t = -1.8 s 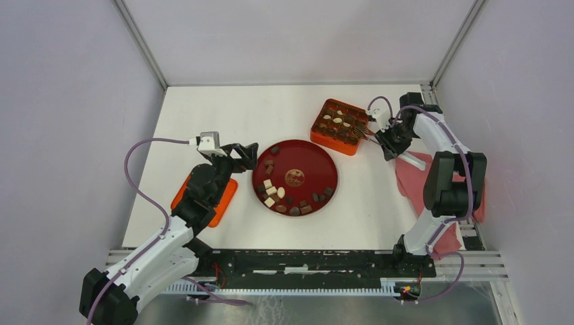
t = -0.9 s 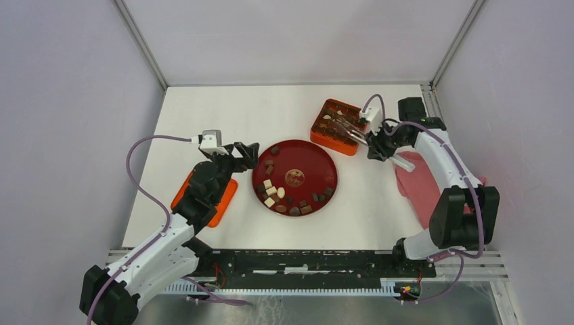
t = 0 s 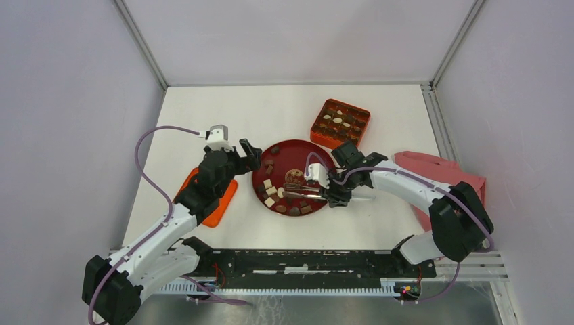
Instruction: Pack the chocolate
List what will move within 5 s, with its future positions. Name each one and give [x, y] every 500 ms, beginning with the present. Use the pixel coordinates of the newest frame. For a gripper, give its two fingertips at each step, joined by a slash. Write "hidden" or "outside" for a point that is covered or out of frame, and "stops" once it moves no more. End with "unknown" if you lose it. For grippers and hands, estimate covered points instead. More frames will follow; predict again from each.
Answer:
metal tongs with white handle: [328, 194] [332, 201] [331, 201] [328, 199] [329, 197] [333, 193] [340, 180] [351, 151] [354, 140] stops
dark chocolate piece: [290, 199] [290, 199] [290, 199] [290, 197] [290, 195] [293, 188] [300, 168] [314, 134] [319, 124] stops
robot's right gripper: [330, 205]/[330, 197] [334, 213]/[334, 204] [333, 213]/[335, 204] [331, 210]/[332, 201] [332, 208]/[333, 200] [333, 205]/[335, 197] [339, 194]/[341, 187] [348, 158]/[352, 151] [351, 150]/[355, 145] stops

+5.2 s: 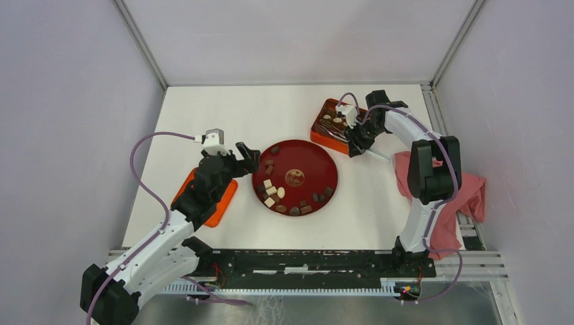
metal tongs with white handle: [354, 142] [353, 142] [354, 137] [354, 133] [328, 168] [320, 168] [314, 171] [309, 171] [306, 171] [310, 172] [350, 151]
brown oblong chocolate: [269, 170] [269, 170] [269, 170] [269, 170] [269, 170] [269, 170] [269, 170] [269, 170] [269, 170] [273, 169] [314, 137]
robot's right gripper: [351, 155]/[354, 150] [350, 155]/[354, 150] [349, 153]/[354, 148] [349, 145]/[352, 140] [328, 179]/[328, 171] [323, 179]/[324, 171] [318, 182]/[319, 173] [313, 182]/[315, 172] [308, 183]/[309, 175] [311, 183]/[313, 176] [346, 161]/[349, 155]

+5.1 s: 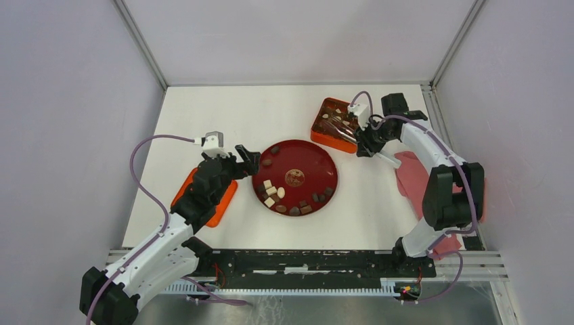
metal tongs with white handle: [362, 144] [365, 145] [367, 146] [366, 146] [364, 146] [343, 152] [322, 156] [309, 159] [302, 161] [301, 162] [325, 154]
brown rounded chocolate: [267, 162] [267, 162] [267, 162] [267, 162] [267, 162] [267, 162] [267, 162] [267, 162] [267, 162] [267, 162] [285, 148]
robot's right gripper: [357, 154]/[361, 148] [359, 156]/[363, 151] [360, 158]/[365, 153] [360, 159]/[365, 152] [359, 158]/[364, 152] [342, 163]/[345, 156] [324, 171]/[325, 163] [315, 173]/[316, 165] [307, 171]/[309, 163] [305, 170]/[306, 168] [320, 170]/[321, 165]

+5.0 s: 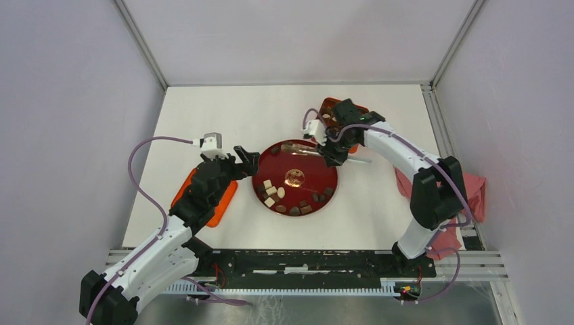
metal tongs with white handle: [326, 154] [376, 144] [378, 149] [371, 154] [357, 158] [344, 162] [333, 179] [329, 188] [325, 189] [319, 183] [317, 184]
brown rounded chocolate: [286, 147] [344, 124] [346, 130] hidden hidden hidden hidden [345, 133] [345, 133] hidden hidden
robot's right gripper: [327, 165]/[328, 160] [369, 155]/[371, 151] [371, 161]/[374, 158] [369, 163]/[373, 159] [369, 163]/[373, 158] [354, 162]/[356, 155] [335, 189]/[335, 181] [332, 198]/[332, 189] [328, 198]/[327, 188] [323, 192]/[323, 182] [323, 195]/[323, 186]

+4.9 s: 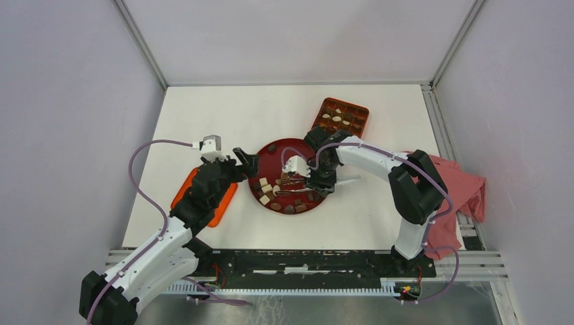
metal tongs with white handle: [317, 184] [313, 183] [314, 182] [323, 171] [357, 156] [384, 148] [386, 150] [386, 151] [385, 147] [389, 150] [390, 149]
white oval chocolate: [276, 189] [277, 187] [278, 185] [285, 170] [321, 145] [350, 130] [352, 134] hidden hidden hidden hidden
robot's right gripper: [323, 195]/[323, 185] [319, 193]/[319, 184] [320, 192]/[320, 184] [324, 184]/[325, 176] [354, 161]/[357, 154] [381, 159]/[386, 153] [383, 161]/[387, 155] [382, 164]/[388, 157] [380, 160]/[385, 155] [379, 156]/[384, 154] [379, 152]/[384, 152]

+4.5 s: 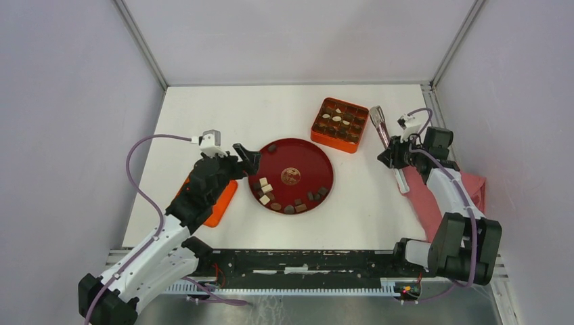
metal tongs with white handle: [389, 150] [391, 149] [391, 149] [389, 152] [386, 156] [384, 158] [383, 159] [382, 161] stops
robot's left gripper: [238, 156]/[259, 152] [246, 162]/[264, 157] [251, 164]/[268, 162] [249, 165]/[265, 164] [246, 173]/[262, 171] [244, 172]/[261, 170] [247, 172]/[263, 169] [248, 171]/[265, 170] stops
robot's right gripper: [378, 156]/[384, 155] [379, 152]/[384, 152] [377, 154]/[382, 154] [376, 157]/[382, 158] [374, 161]/[379, 162] [373, 162]/[378, 162] [370, 164]/[375, 165] [369, 166]/[374, 166] [368, 167]/[373, 168] [368, 169]/[373, 170] [370, 172]/[375, 173]

